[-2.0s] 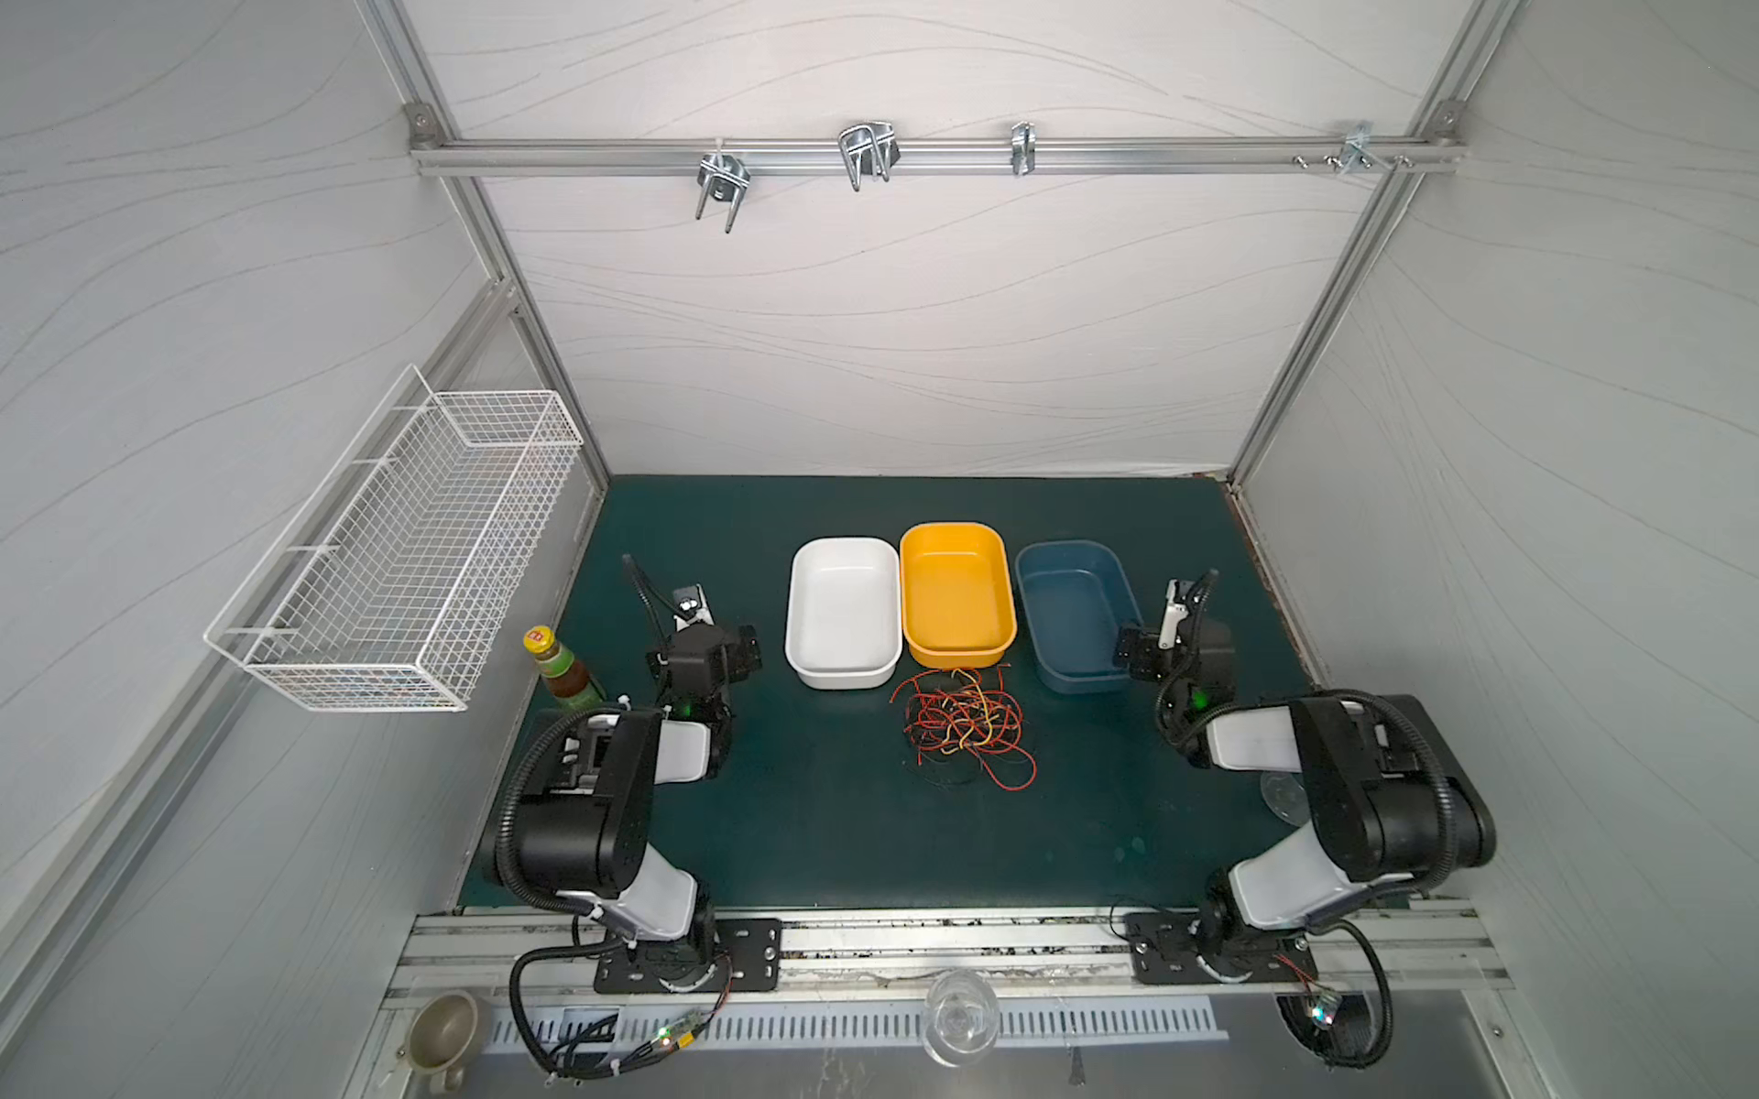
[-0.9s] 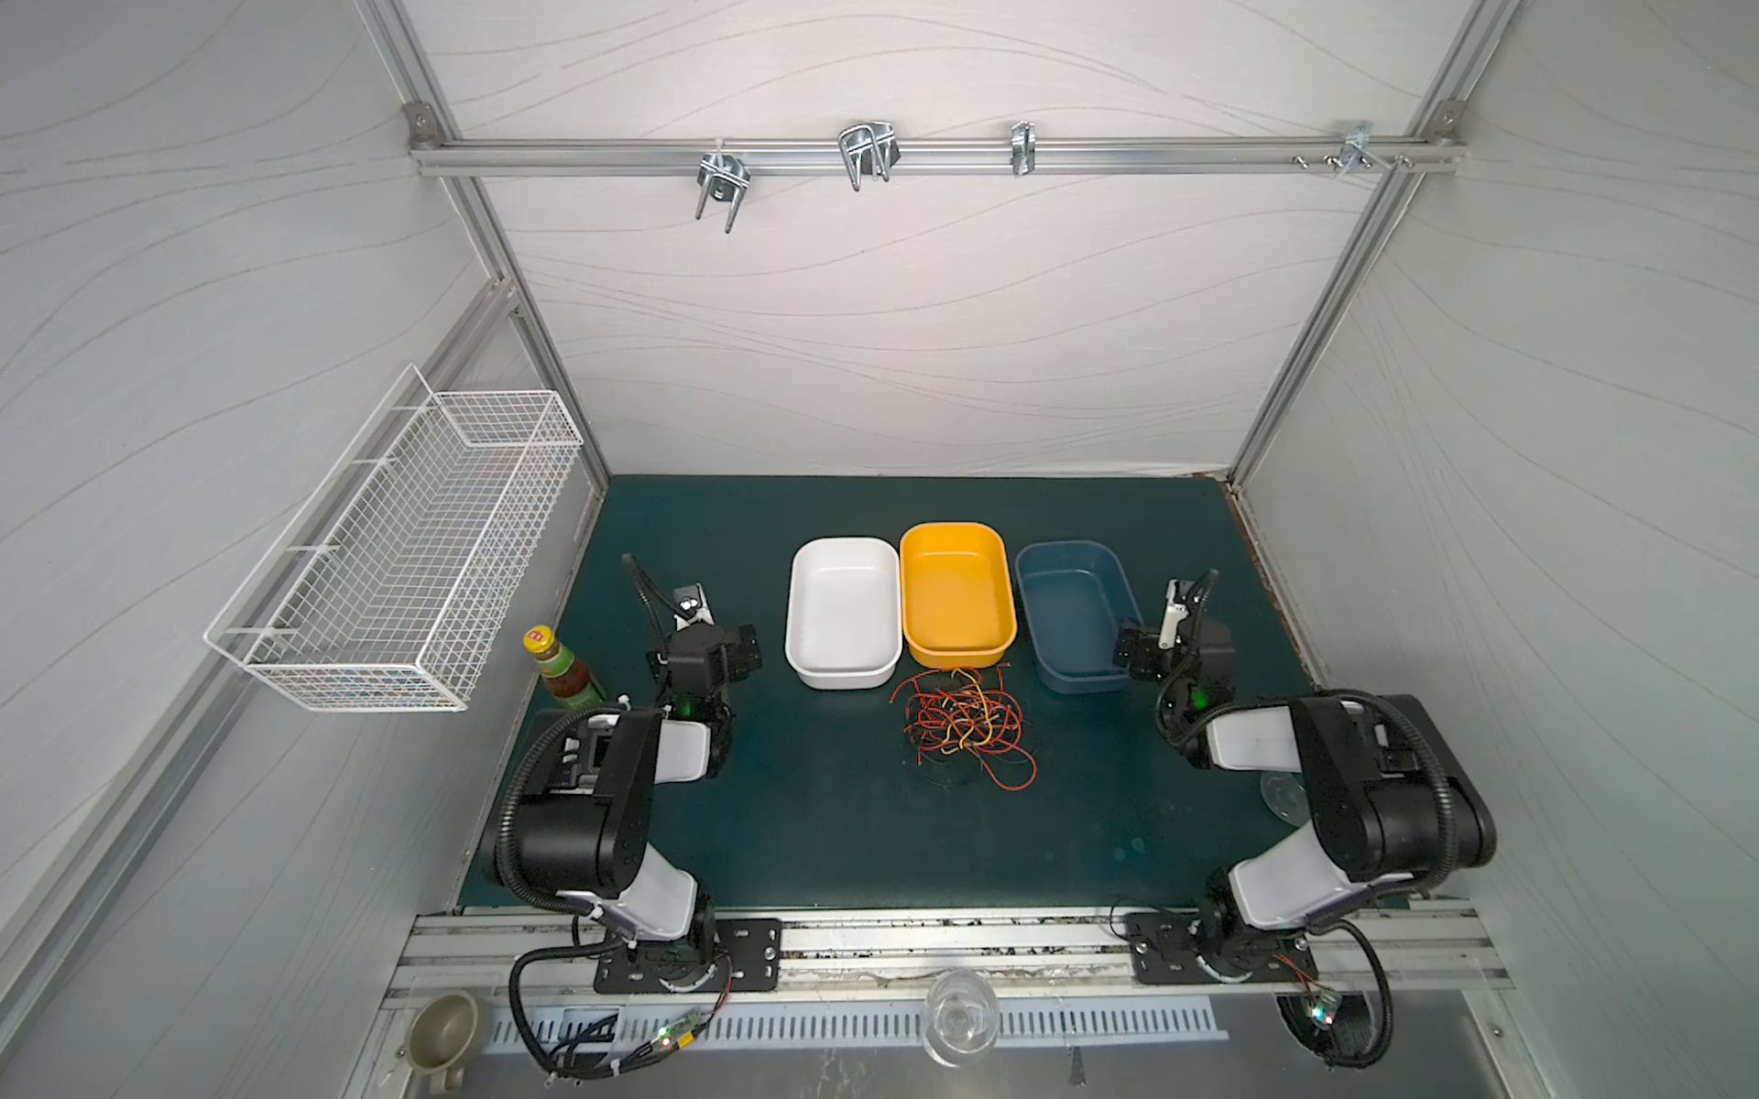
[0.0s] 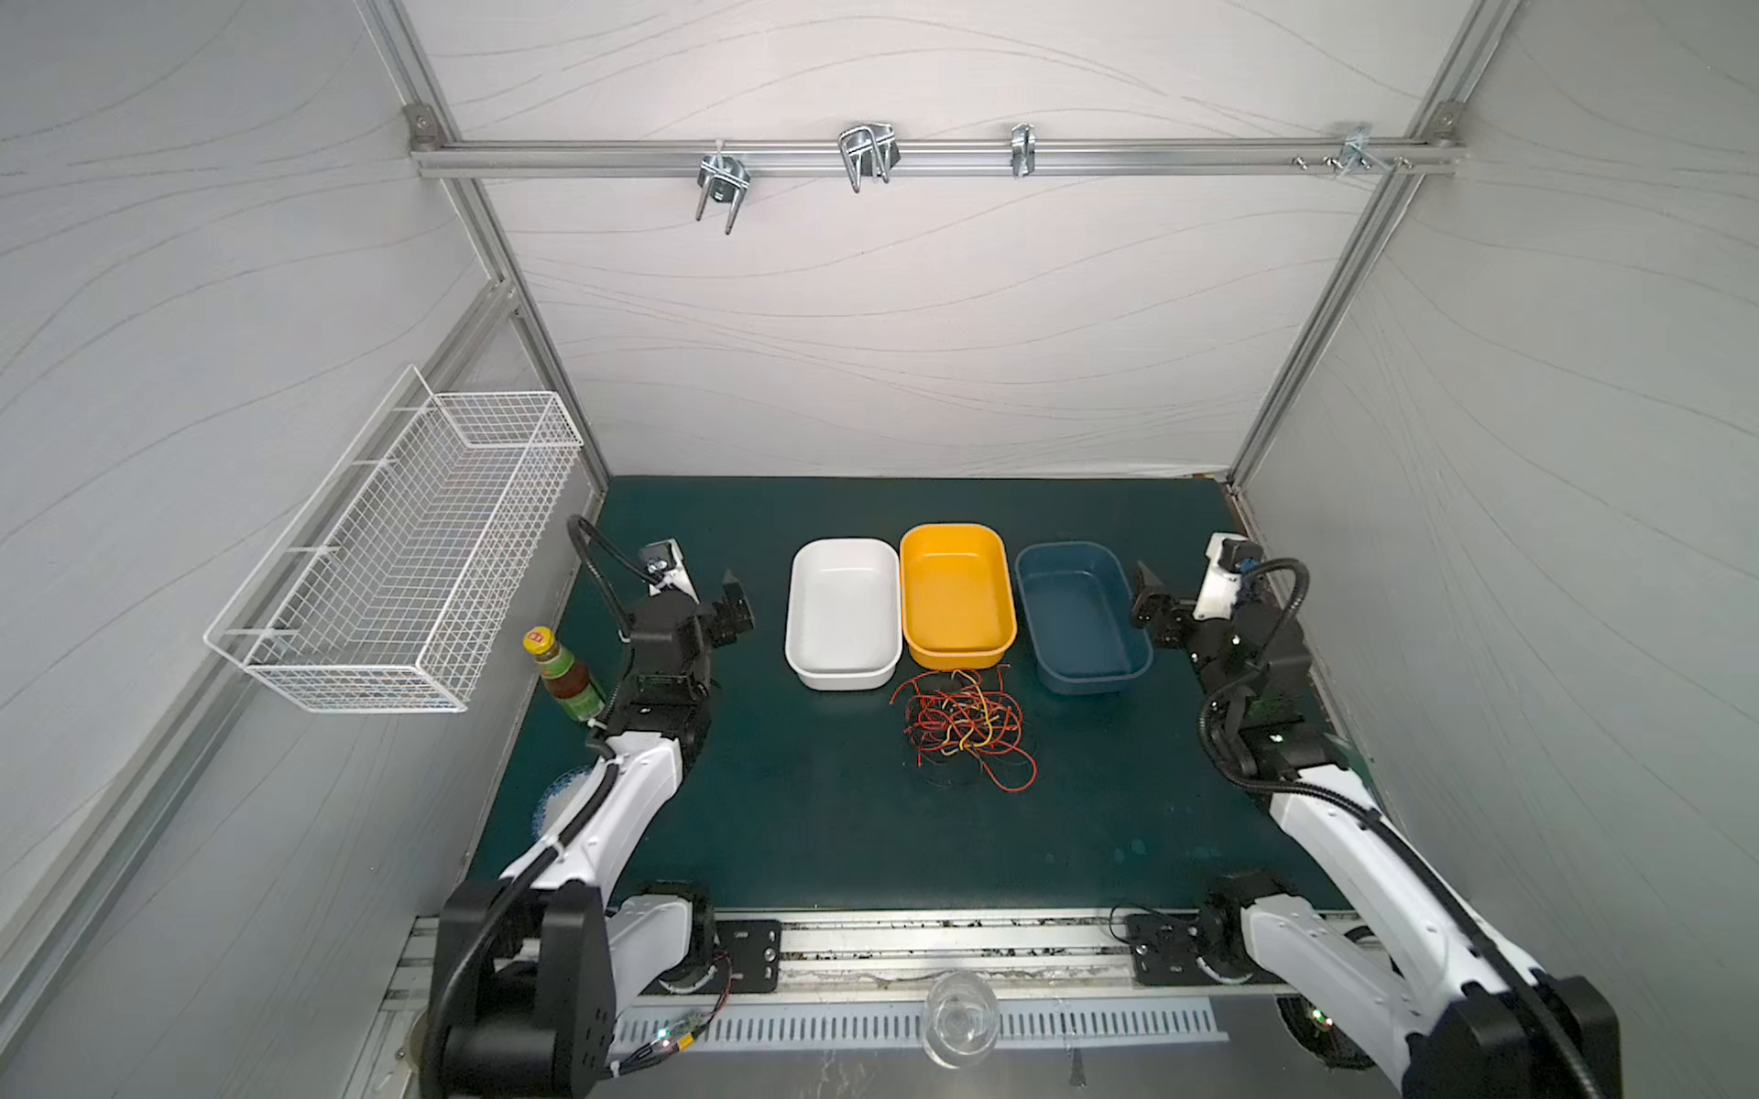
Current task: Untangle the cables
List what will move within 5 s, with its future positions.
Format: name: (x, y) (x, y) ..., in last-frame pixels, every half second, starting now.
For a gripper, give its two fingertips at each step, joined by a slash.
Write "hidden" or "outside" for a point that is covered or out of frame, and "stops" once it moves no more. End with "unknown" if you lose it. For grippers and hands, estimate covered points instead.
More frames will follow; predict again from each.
short red cable: (951, 709) (951, 709) (951, 709) (951, 709) (951, 709) (951, 709) (951, 709) (951, 709) (954, 701) (951, 678) (953, 646)
left gripper: (687, 577)/(734, 571) (720, 563)/(748, 560) (783, 621)/(800, 640) (800, 655)/(809, 699) (809, 670)/(813, 723) (816, 676)/(819, 734) (825, 679)/(827, 736) (833, 681)/(833, 742) (841, 690)/(838, 747) stops
right gripper: (1141, 569)/(1182, 577) (1141, 566)/(1163, 566) (1072, 668)/(1064, 632) (1034, 723)/(1025, 674) (1001, 729)/(995, 682) (976, 728)/(970, 690) (967, 723)/(959, 695) (965, 714)/(959, 706) (959, 681)/(956, 676) (943, 641)/(943, 635) (957, 605)/(957, 599)

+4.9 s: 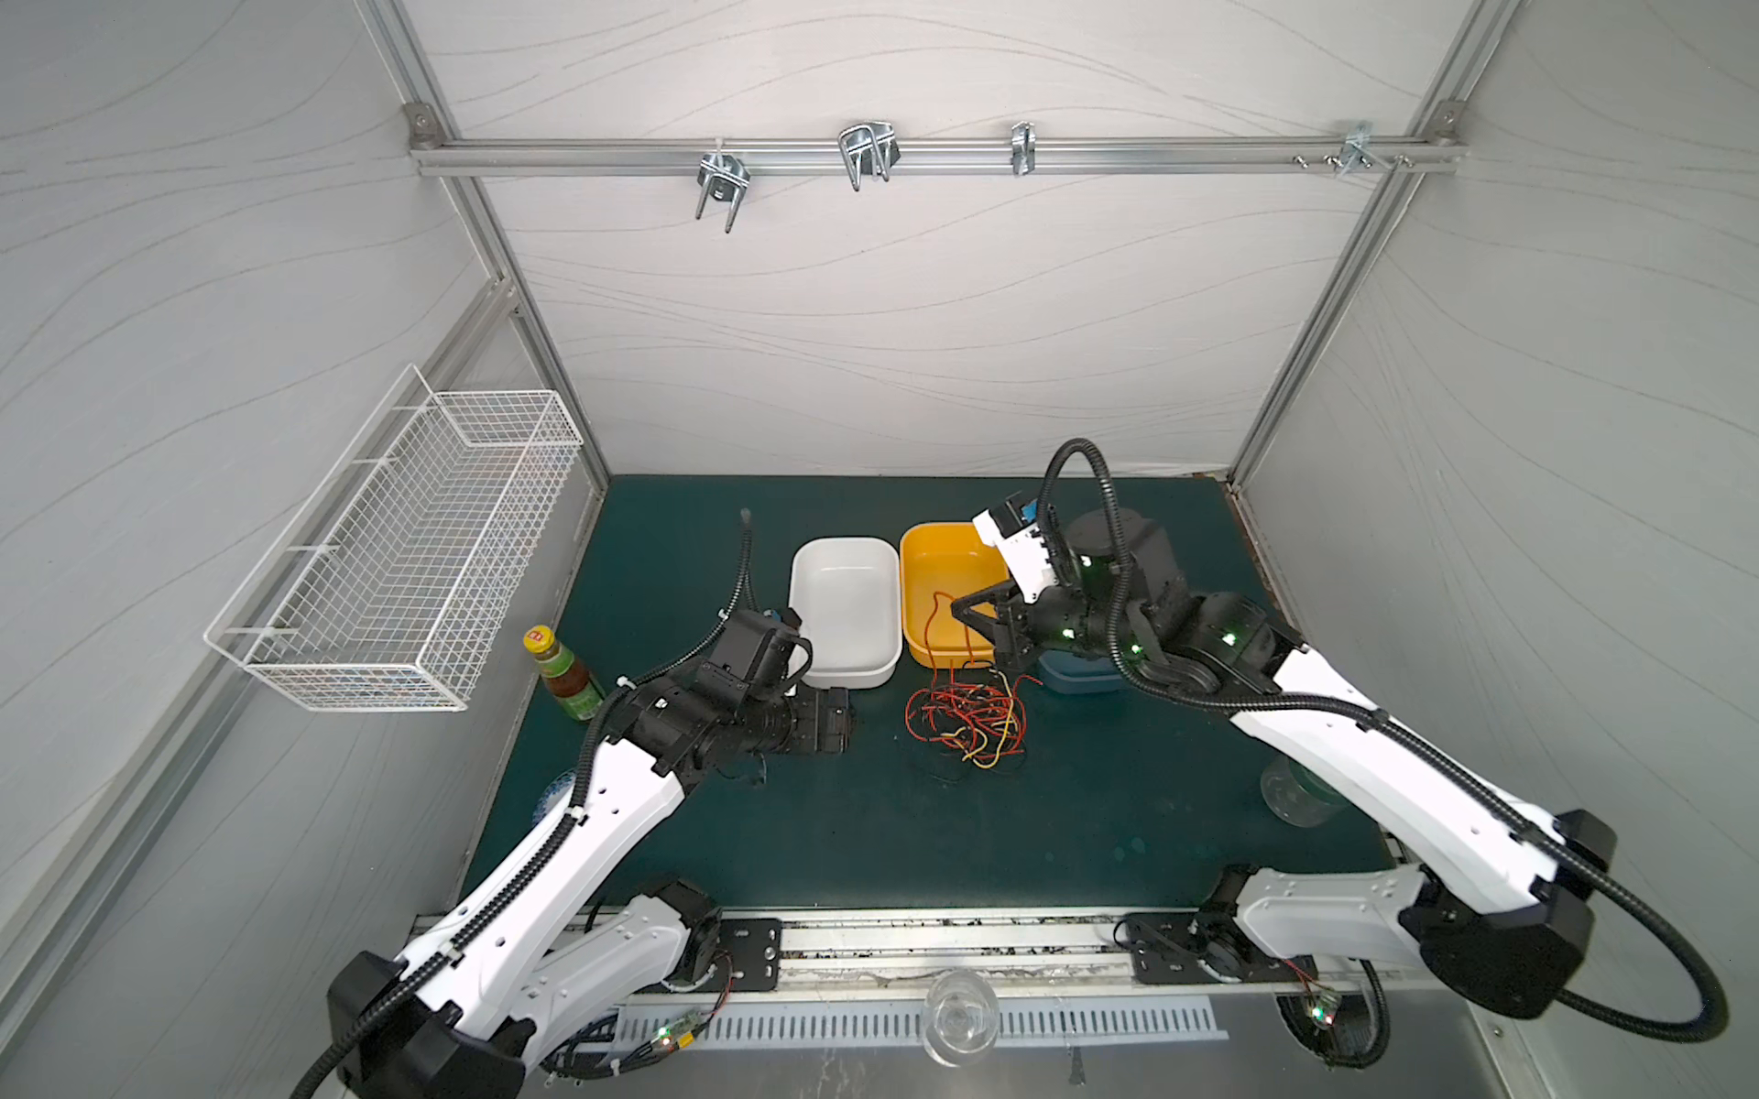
short red cable: (954, 651) (952, 624) (945, 617) (939, 622) (934, 629) (929, 640) (890, 635) (933, 578) (962, 546) (965, 569) (954, 602)
left gripper: (849, 692)/(844, 750) (865, 696)/(860, 744) (894, 690)/(888, 727) (914, 685)/(911, 721) (921, 681)/(918, 706) (915, 679)/(915, 687) (901, 640)/(901, 646) (938, 575)/(938, 582) (965, 539)/(964, 547) (970, 566)/(965, 571) (965, 599)/(956, 604)
right gripper: (954, 610)/(954, 604) (969, 584)/(969, 579) (965, 587)/(965, 581) (958, 596)/(958, 591) (954, 610)/(954, 602) (967, 629)/(967, 621) (1069, 668)/(1053, 632) (1136, 733)/(1116, 682) (1184, 780)/(1162, 716) (1193, 791)/(1171, 723) (1196, 794)/(1174, 723)

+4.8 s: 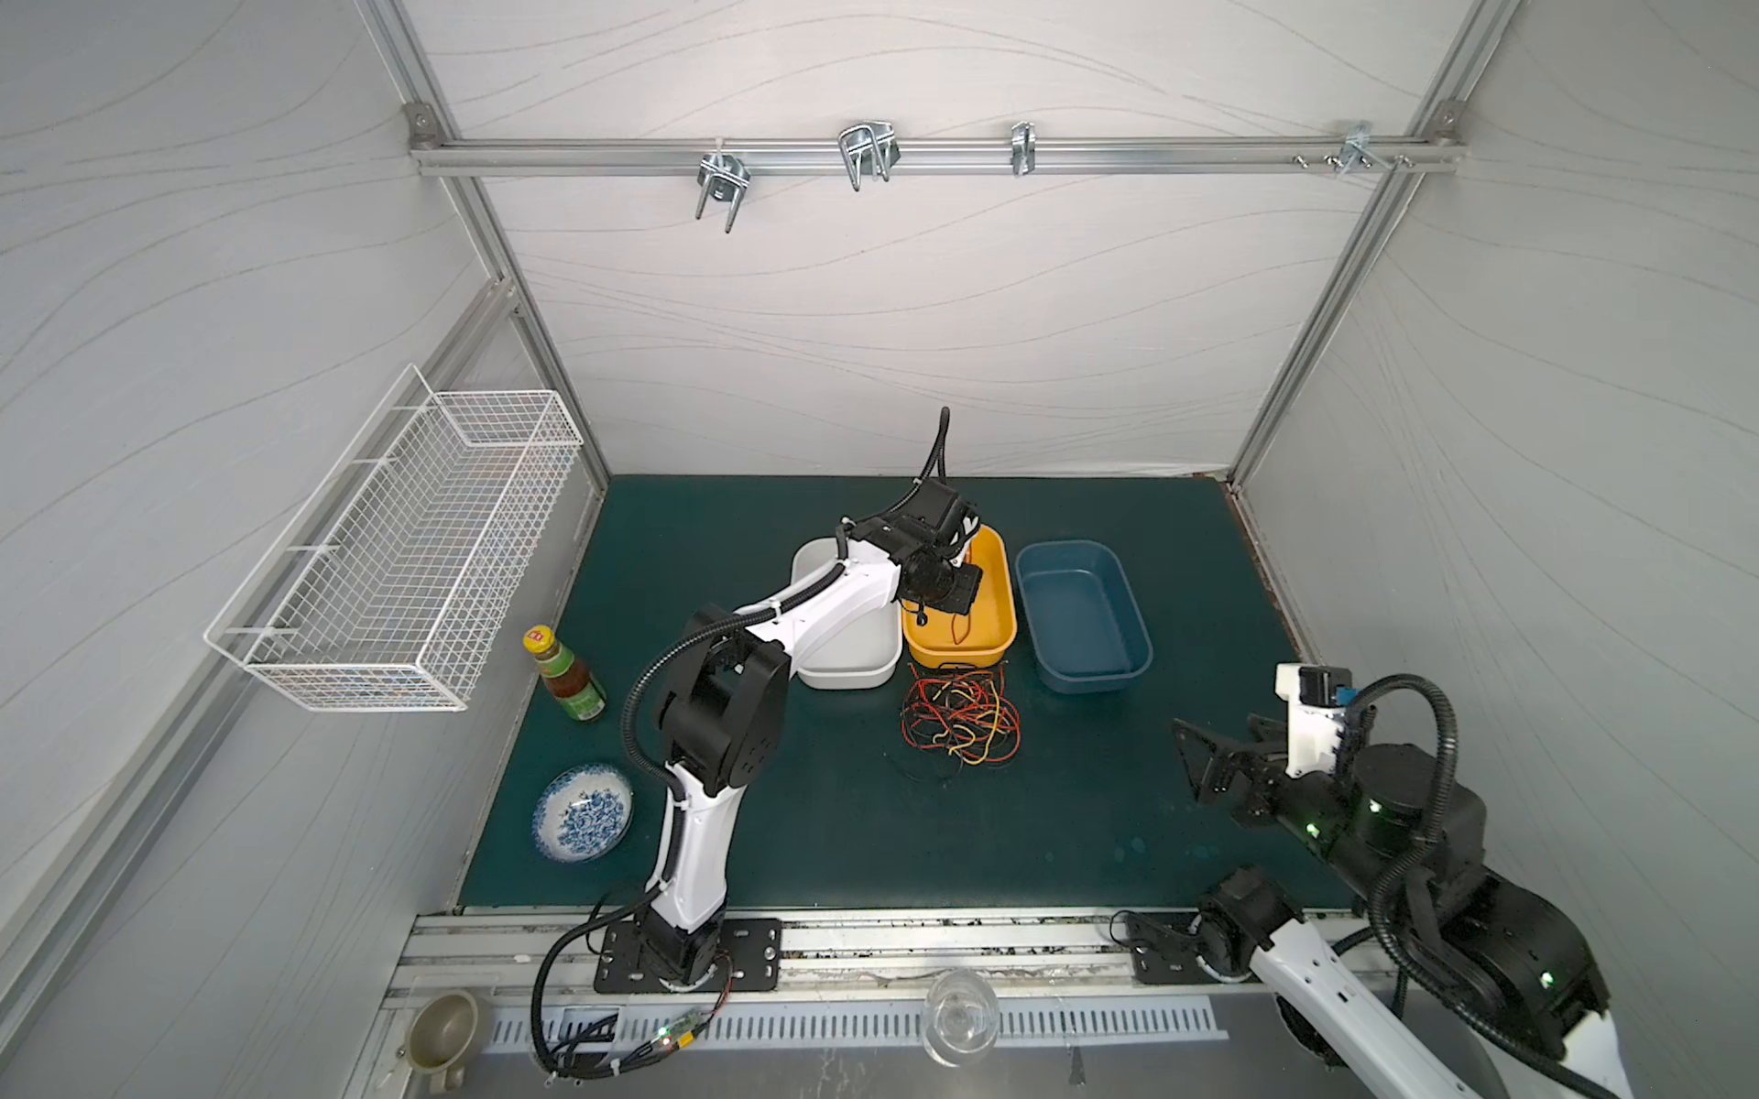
left gripper: (965, 593)/(959, 599) (967, 607)/(951, 613) (973, 591)/(952, 604) (939, 595)/(921, 630) (859, 660)/(850, 716) (826, 698)/(822, 754) stops
right gripper: (1196, 794)/(1174, 723) (1196, 794)/(1174, 723) (1196, 794)/(1174, 723) (1175, 782)/(1151, 716) (1090, 751)/(1070, 695) (998, 712)/(989, 668) (983, 687)/(976, 655) (979, 681)/(974, 655) (981, 679)/(976, 659) (984, 673)/(979, 665) (970, 668)/(967, 659)

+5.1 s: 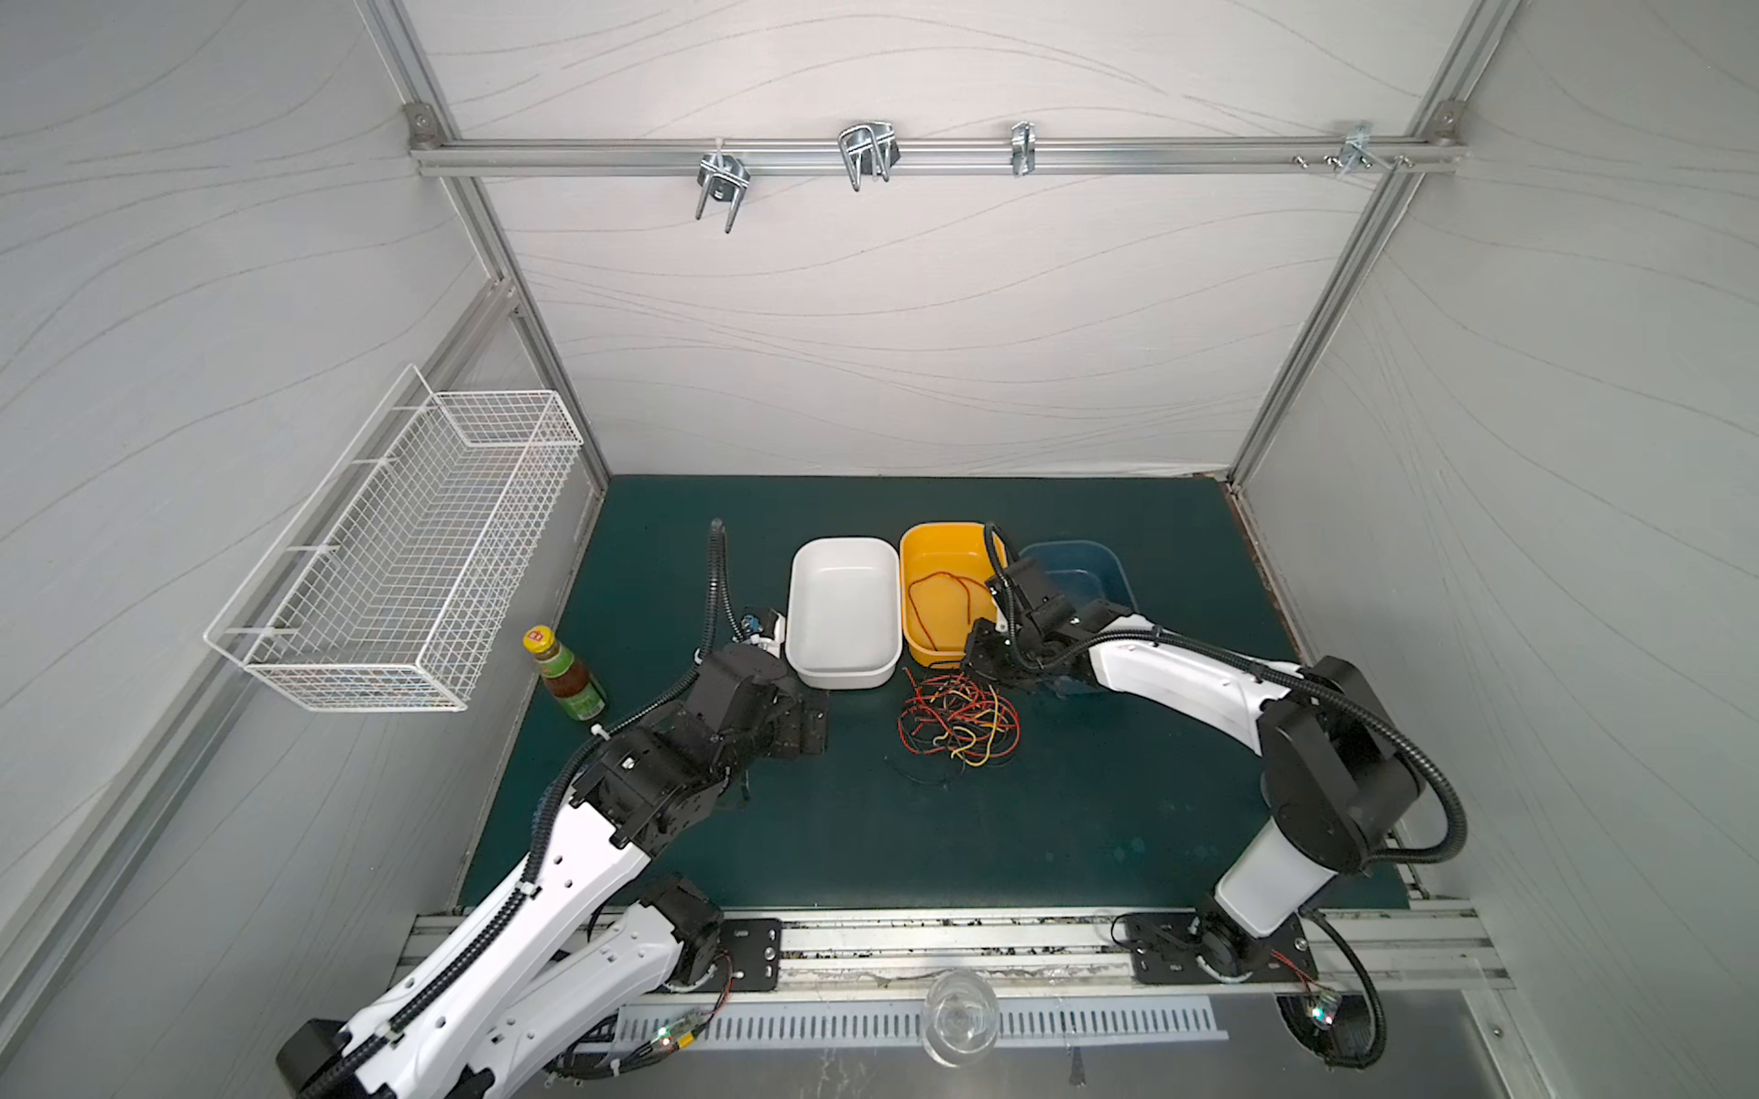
long red cable: (959, 712) (957, 709) (958, 695) (961, 673) (969, 627) (977, 575) (974, 541) (964, 520) (961, 509) (982, 490) (1003, 469)
left gripper: (827, 698)/(825, 753) (828, 698)/(825, 753) (829, 698)/(826, 753) (830, 698)/(827, 753) (830, 698)/(827, 754) (831, 698)/(828, 756) (837, 699)/(833, 757) (882, 712)/(868, 768) (958, 733)/(935, 781) (986, 744)/(961, 787) (967, 754)/(941, 796)
right gripper: (970, 668)/(967, 659) (965, 658)/(963, 650) (968, 625)/(968, 616) (978, 586)/(978, 578) (997, 530)/(997, 523) (1013, 473)/(1013, 466) (1017, 430)/(1017, 423) (1001, 399)/(1001, 393) (996, 385)/(996, 380) (1035, 365)/(1035, 359) (1081, 343)/(1081, 335)

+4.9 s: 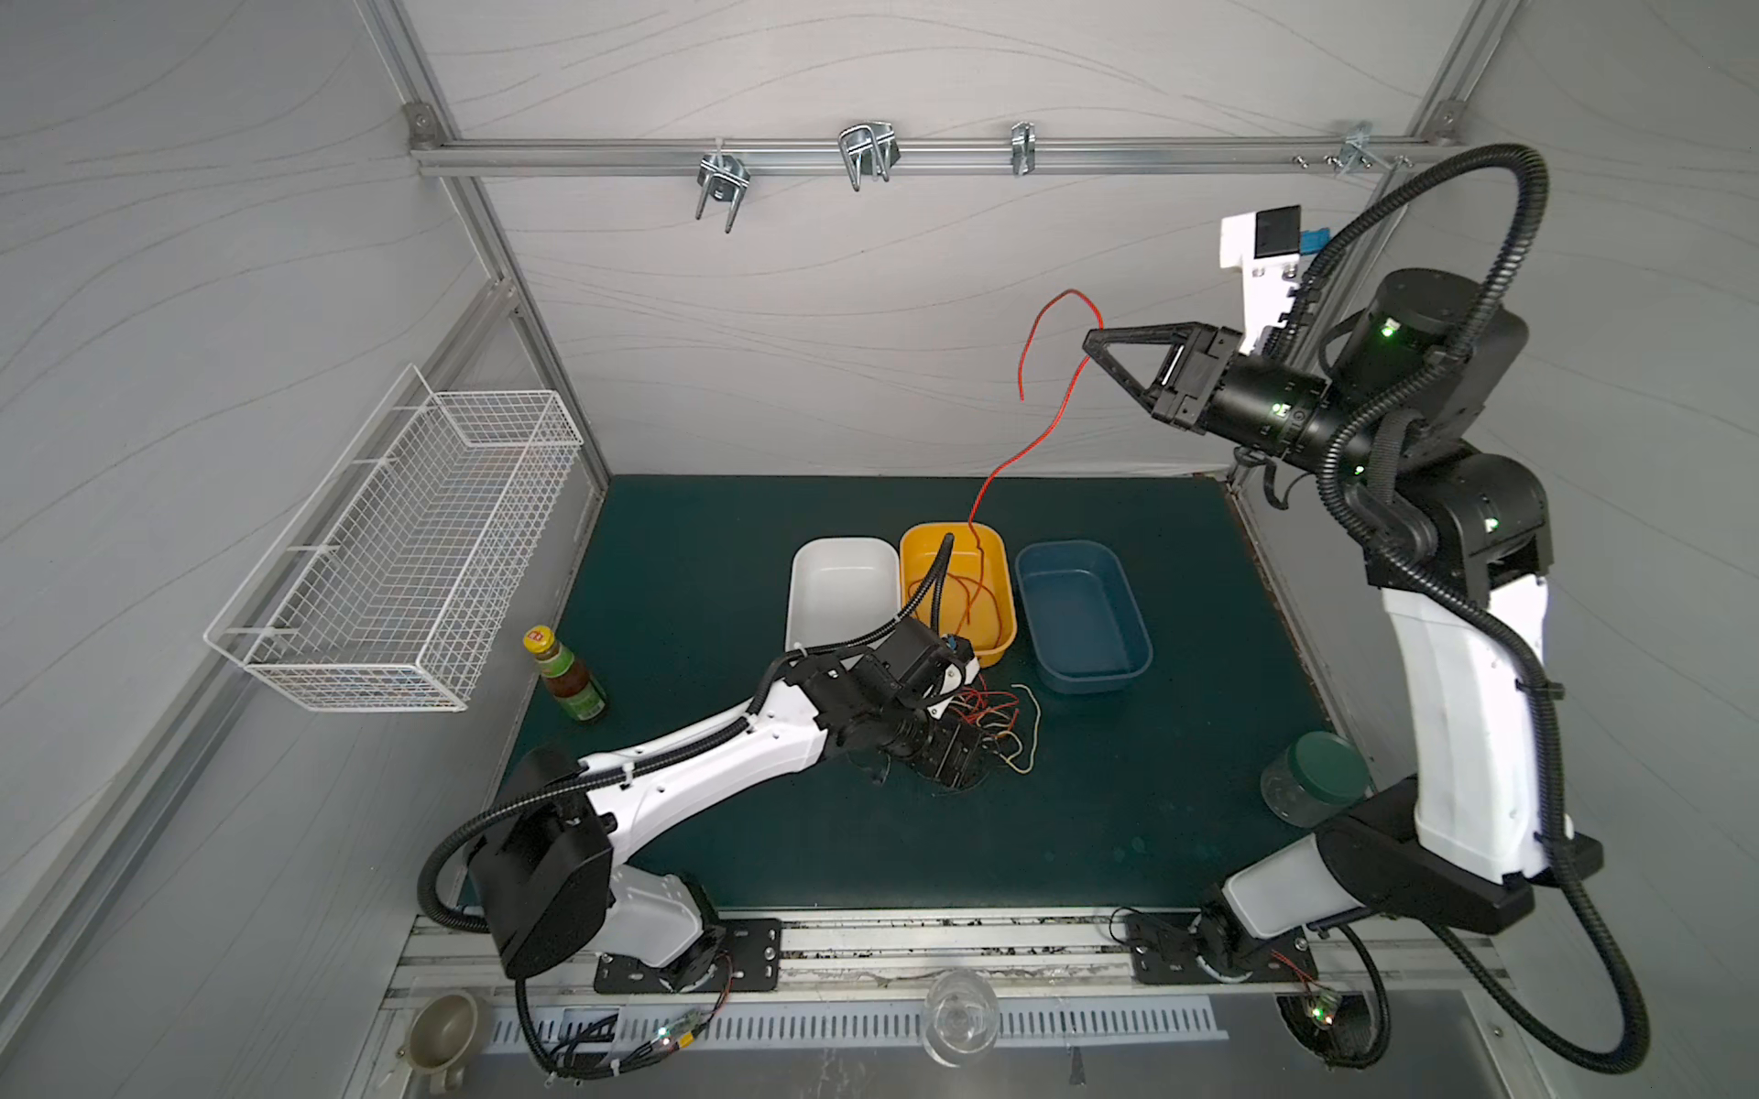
long red cable: (1009, 470) (981, 468) (989, 474) (1043, 475) (1061, 460) (1019, 470) (988, 484) (961, 521) (955, 565) (956, 599) (955, 604)
left gripper: (981, 747)/(956, 789) (912, 779)/(879, 825) (892, 781)/(854, 835) (853, 754)/(817, 829) (850, 736)/(818, 811) stops
right gripper: (1086, 343)/(1086, 335) (1063, 341)/(1063, 335) (1106, 323)/(1109, 315) (1156, 349)/(1157, 343) (1125, 342)/(1125, 336) (1059, 350)/(1059, 344) (1023, 362)/(1023, 356) (978, 409)/(978, 404) (967, 490)/(967, 485) (973, 560)/(973, 555) (965, 590)/(965, 568)

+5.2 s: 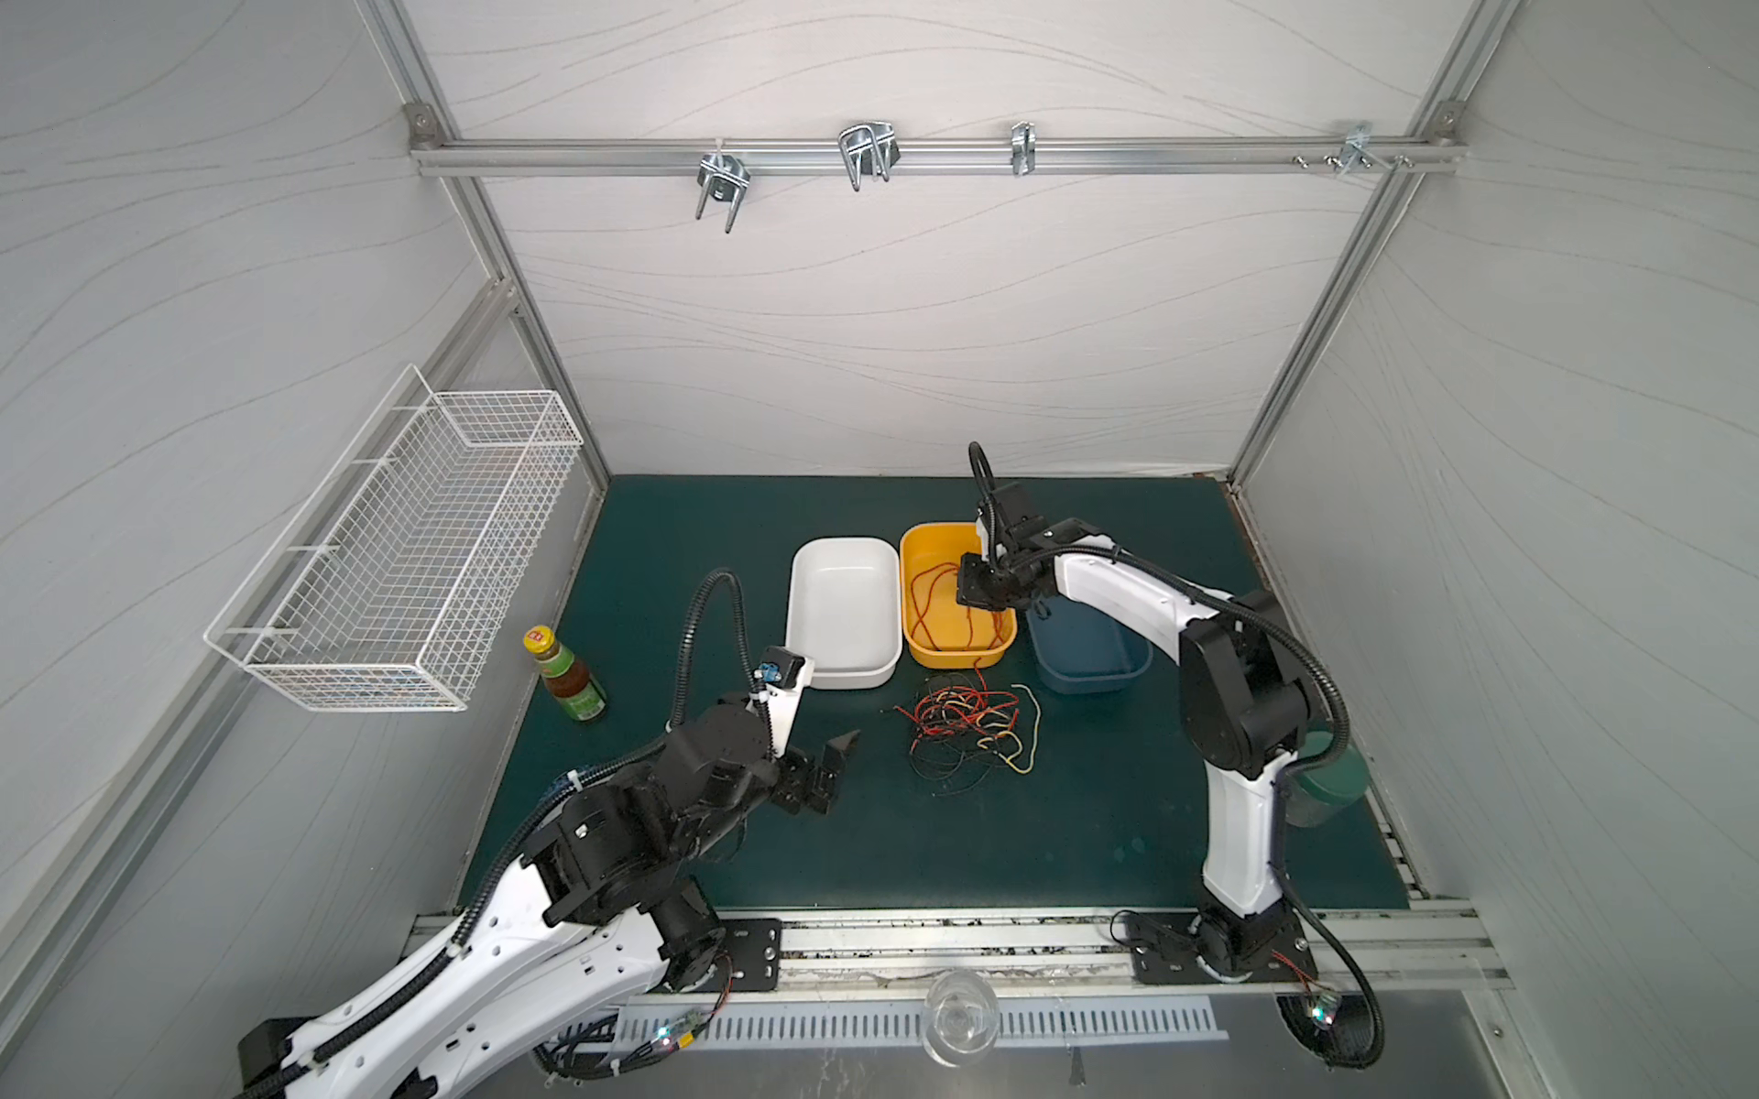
yellow cable: (1003, 725) (1003, 725) (1003, 725) (1003, 725) (1003, 725) (1003, 725) (1003, 725) (999, 721) (993, 714) (987, 706) (979, 692)
right gripper: (962, 596)/(962, 566) (960, 594)/(960, 555) (964, 587)/(964, 543) (989, 620)/(987, 579) (1006, 691)/(1001, 647) (1006, 718)/(1003, 676) (1003, 706)/(1000, 684) (990, 683)/(988, 673) (969, 655)/(968, 646) (948, 626)/(948, 618) (956, 613)/(956, 604)

